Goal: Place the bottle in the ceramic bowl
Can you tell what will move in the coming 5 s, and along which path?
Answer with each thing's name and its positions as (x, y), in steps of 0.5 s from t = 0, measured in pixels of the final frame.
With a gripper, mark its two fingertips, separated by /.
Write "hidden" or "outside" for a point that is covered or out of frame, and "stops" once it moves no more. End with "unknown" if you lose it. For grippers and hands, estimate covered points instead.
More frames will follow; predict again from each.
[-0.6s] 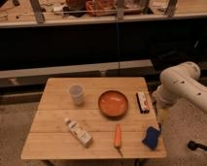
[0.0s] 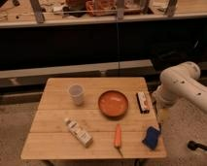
robot's right gripper: (161, 120)/(155, 96) (161, 120)/(155, 96) (161, 120)/(155, 96) (150, 122)/(142, 98) (142, 125)/(133, 101) (132, 126)/(121, 103) (126, 127)/(114, 104) (117, 127)/(105, 105) (111, 128)/(98, 107) (104, 129)/(91, 108) (98, 129)/(85, 110)

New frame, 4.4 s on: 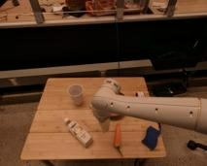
robot's right gripper: (105, 129)/(92, 108) (99, 129)/(85, 109) (94, 130)/(80, 111) (89, 132)/(74, 115) (88, 133)/(70, 119) (87, 133)/(67, 122) (87, 133)/(65, 125) (86, 133)/(64, 128) (87, 132)/(64, 130) (87, 131)/(65, 130) (87, 131)/(66, 130)

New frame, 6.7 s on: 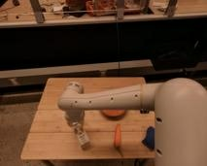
white labeled bottle: (81, 136) (81, 136) (81, 136) (81, 136) (80, 137) (79, 137) (81, 132) (84, 123) (86, 114) (90, 105) (99, 103)
robot's right gripper: (87, 124)/(64, 126) (86, 124)/(63, 128) (85, 130)/(61, 136) (86, 134)/(63, 140) (85, 137)/(71, 140) (80, 138)/(77, 138) (81, 133)/(79, 134) (83, 126)/(81, 126) (85, 118)/(83, 118) (89, 111)/(87, 111) (98, 106)/(97, 106)

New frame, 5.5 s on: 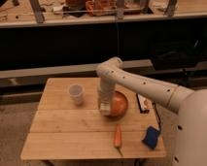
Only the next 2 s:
white labeled bottle: (106, 103) (108, 103) (110, 102) stops
robot's right gripper: (104, 104)/(103, 104) (107, 103)/(105, 103) (110, 104)/(105, 103) (116, 105)/(99, 101) (118, 105)/(98, 100)

